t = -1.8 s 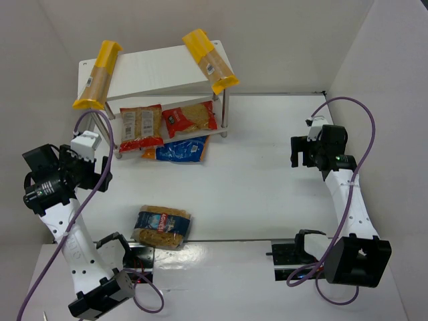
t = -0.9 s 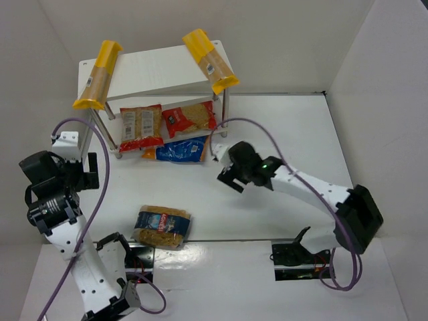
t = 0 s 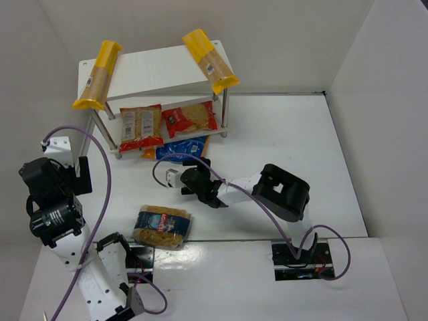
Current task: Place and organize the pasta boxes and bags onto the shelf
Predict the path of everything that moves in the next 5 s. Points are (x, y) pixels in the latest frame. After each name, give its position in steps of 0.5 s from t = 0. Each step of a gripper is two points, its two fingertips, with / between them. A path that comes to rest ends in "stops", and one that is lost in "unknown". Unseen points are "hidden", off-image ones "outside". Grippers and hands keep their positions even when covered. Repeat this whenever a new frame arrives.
blue and orange pasta bag: (176, 146) (176, 146) (175, 145) (179, 158) (193, 173) (203, 178) (203, 178) (204, 177) (202, 171) (203, 164) (198, 147)
robot's left gripper: (46, 183)/(80, 178) (43, 183)/(78, 177) (43, 185)/(77, 179) (43, 185)/(78, 180) (48, 182)/(82, 177) (49, 182)/(83, 178) (49, 184)/(83, 180) (46, 185)/(82, 181) (46, 186)/(81, 181) (48, 184)/(83, 180) (54, 179)/(89, 178)
robot's right gripper: (200, 176)/(202, 158) (201, 164)/(203, 146) (196, 158)/(197, 149) (199, 165)/(199, 164) (227, 188)/(228, 186) (220, 193)/(222, 170) (213, 199)/(213, 176) (211, 200)/(207, 178) (206, 183)/(205, 177) (205, 167)/(205, 165) (205, 150)/(205, 148)

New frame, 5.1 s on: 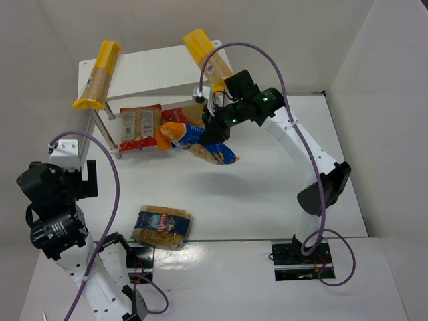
blue and orange pasta bag: (196, 142) (174, 114) (167, 79) (159, 67) (154, 61) (153, 67) (153, 74) stops
robot's left gripper: (54, 178)/(89, 177) (55, 178)/(89, 177) (52, 181)/(86, 179) (48, 183)/(84, 180) (45, 183)/(82, 179) (45, 184)/(81, 179) (44, 184)/(80, 180) (44, 183)/(81, 178) (50, 177)/(85, 175) (57, 173)/(92, 173) (67, 174)/(100, 177)
robot's right gripper: (201, 144)/(201, 141) (180, 115)/(181, 112) (174, 82)/(175, 79) (160, 69)/(161, 66) (162, 61)/(163, 58) (156, 70)/(157, 67) (154, 75)/(157, 58) (153, 83)/(159, 57) (157, 83)/(167, 55) (174, 95)/(188, 64) (219, 127)/(234, 97)

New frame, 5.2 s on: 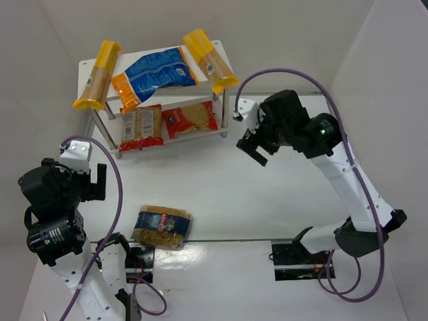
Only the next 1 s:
robot's left gripper: (69, 174)/(102, 177) (76, 170)/(107, 174) (79, 170)/(109, 172)
robot's right gripper: (251, 154)/(265, 130) (280, 156)/(302, 149) (293, 159)/(315, 158)

